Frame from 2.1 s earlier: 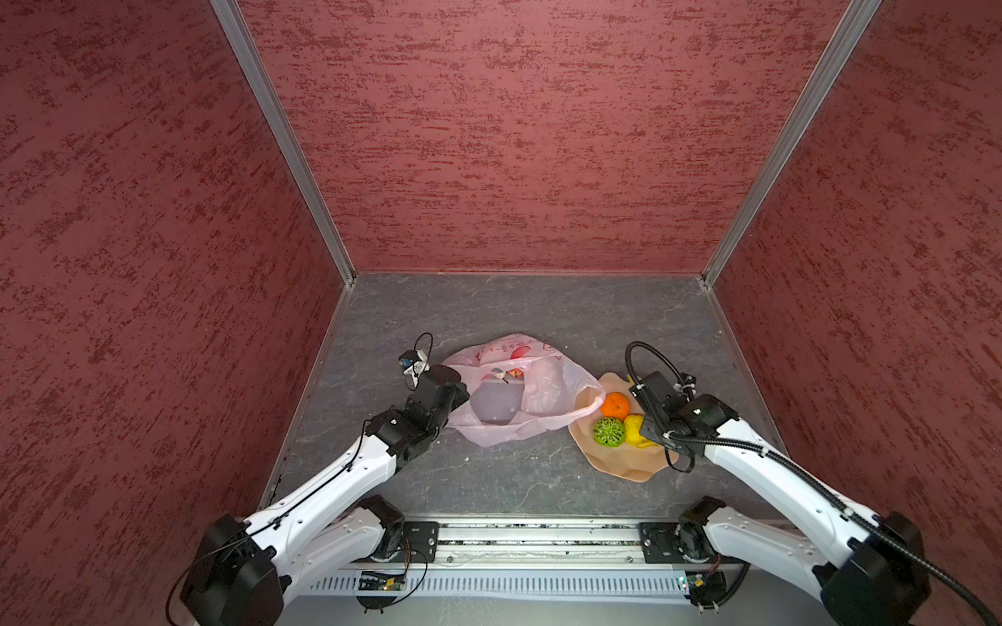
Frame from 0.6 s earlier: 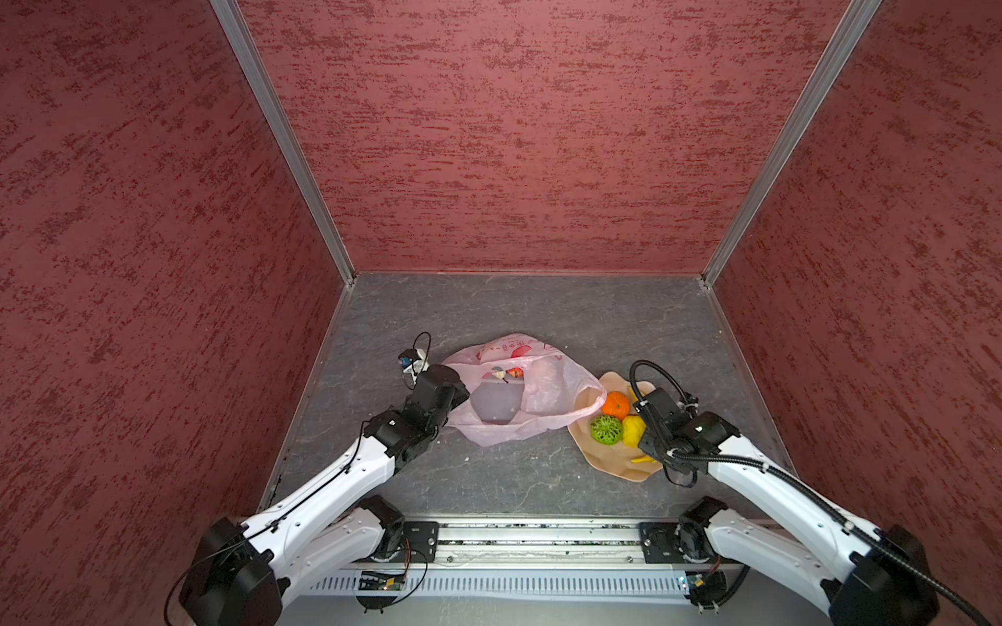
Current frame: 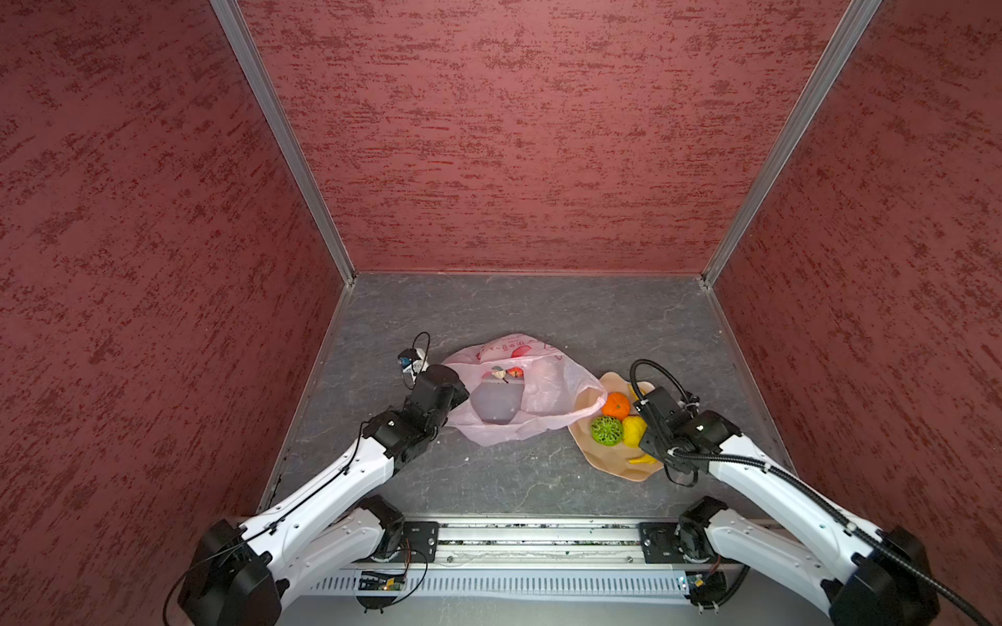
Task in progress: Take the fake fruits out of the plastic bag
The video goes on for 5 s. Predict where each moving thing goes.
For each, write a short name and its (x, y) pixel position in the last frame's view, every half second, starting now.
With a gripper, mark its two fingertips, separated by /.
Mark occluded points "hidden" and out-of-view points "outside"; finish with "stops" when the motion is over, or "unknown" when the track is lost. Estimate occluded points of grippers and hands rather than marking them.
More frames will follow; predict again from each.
robot's right gripper: (652, 441)/(667, 450) (636, 373)/(653, 378) (515, 346)/(528, 342) (492, 373)/(503, 368) (490, 378)/(505, 372) (499, 351)/(516, 349) (507, 349)/(527, 350) (504, 349)/(524, 349) (503, 351)/(524, 352) (499, 350)/(521, 351) (493, 351)/(516, 352)

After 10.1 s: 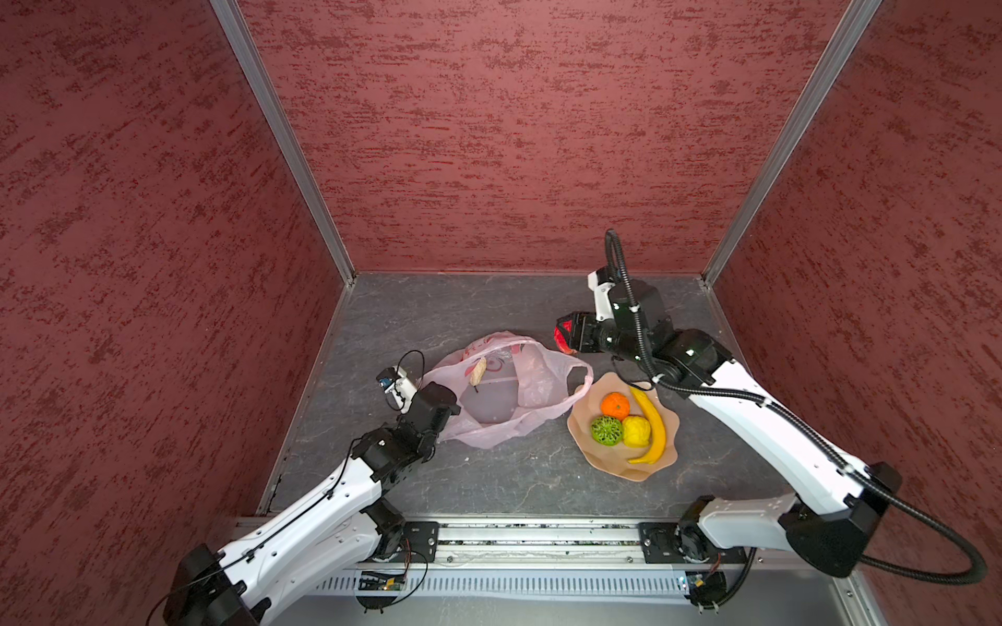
red fake fruit: (567, 336) (613, 358) (608, 388) (599, 400) (597, 405) stops
robot's right gripper: (559, 322)/(580, 322) (608, 344)/(630, 347) (599, 377)/(620, 381) (591, 388)/(611, 393) (587, 391)/(607, 396) (586, 392)/(606, 397) (583, 392)/(606, 398) (581, 393)/(607, 399) (593, 357)/(614, 362) (525, 348)/(546, 343) (476, 369)/(495, 362)

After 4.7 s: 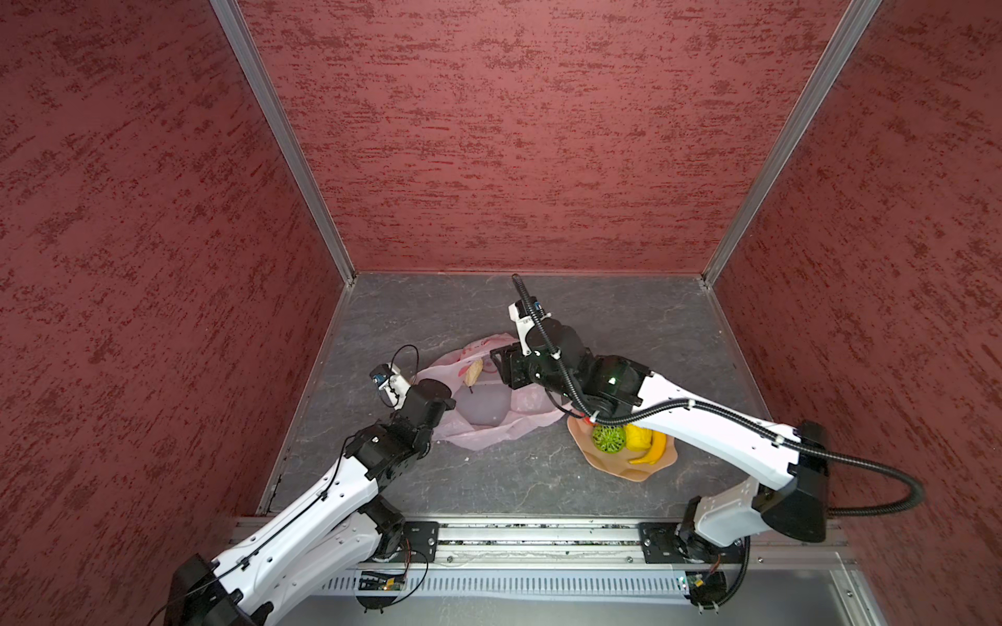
robot's left gripper: (426, 386)/(427, 386) (429, 381)/(429, 381) (429, 379)/(430, 378) (434, 379)/(435, 378) (440, 383)/(441, 382) (445, 383)/(446, 382) (448, 382)/(449, 382) (448, 383)/(449, 382) (447, 382)/(448, 382) (440, 382)/(441, 382) (435, 377)/(436, 377)
robot's right gripper: (492, 353)/(513, 346) (472, 380)/(488, 373) (471, 393)/(488, 386) (462, 380)/(488, 375) (461, 367)/(488, 367) (463, 360)/(489, 362) (461, 357)/(486, 360) (464, 355)/(484, 358) (464, 355)/(483, 358) (467, 355)/(486, 358) (468, 370)/(486, 370)

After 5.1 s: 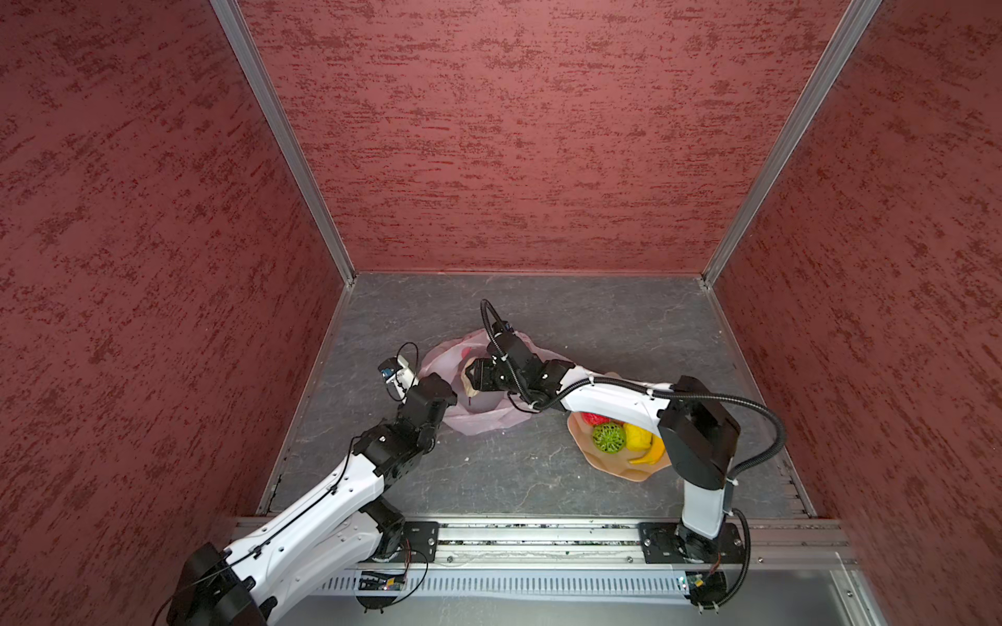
large beige fake fruit: (473, 376) (499, 360) (582, 342) (623, 378) (624, 398) (625, 409) stops
robot's left gripper: (434, 376)/(435, 376) (435, 377)/(436, 376) (438, 373)/(439, 373) (441, 369)/(442, 369) (441, 369)/(442, 369) (441, 369)/(442, 369) (441, 369)/(442, 369) (440, 368)/(441, 368) (446, 358)/(447, 358) (453, 350)/(454, 350) (452, 348)/(453, 348)
robot's right gripper: (467, 371)/(486, 370) (484, 355)/(503, 352) (578, 330)/(599, 332) (618, 372)/(640, 377) (619, 394)/(640, 400) (620, 401)/(641, 408) (621, 401)/(641, 408) (621, 400)/(641, 408) (617, 400)/(647, 412) (624, 373)/(656, 384) (580, 343)/(609, 345)

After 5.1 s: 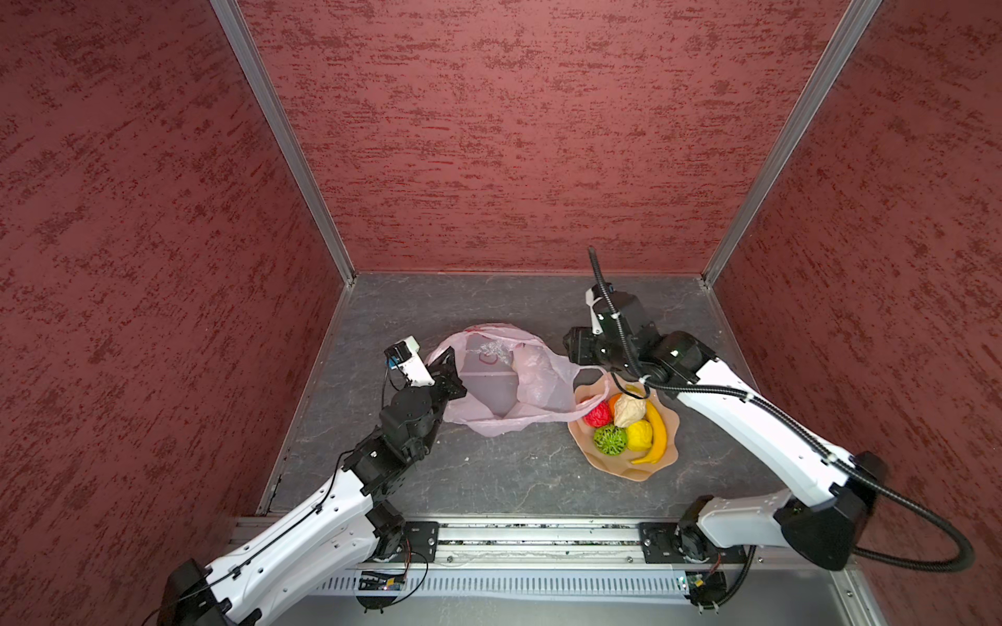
small pale yellow fake fruit: hidden hidden hidden hidden (528, 362) (528, 367) (521, 382) (528, 374) (529, 372) (529, 372) hidden
robot's left gripper: (451, 349)/(452, 349) (447, 352)/(447, 352) (444, 354)/(445, 354) (441, 357)/(441, 357) (445, 363)/(446, 363) (444, 369)/(445, 369) (444, 370)/(445, 370) (441, 374)/(442, 373) (441, 382)/(442, 381) (442, 376)/(442, 376) (439, 372)/(440, 372)
robot's right gripper: (564, 340)/(587, 339) (537, 344)/(565, 338) (528, 353)/(553, 339) (536, 352)/(545, 346) (524, 333)/(524, 333) (512, 328)/(513, 328) (510, 334)/(511, 334) (525, 366)/(543, 353) (539, 335)/(564, 324) (489, 359)/(494, 356) (496, 393)/(498, 391)

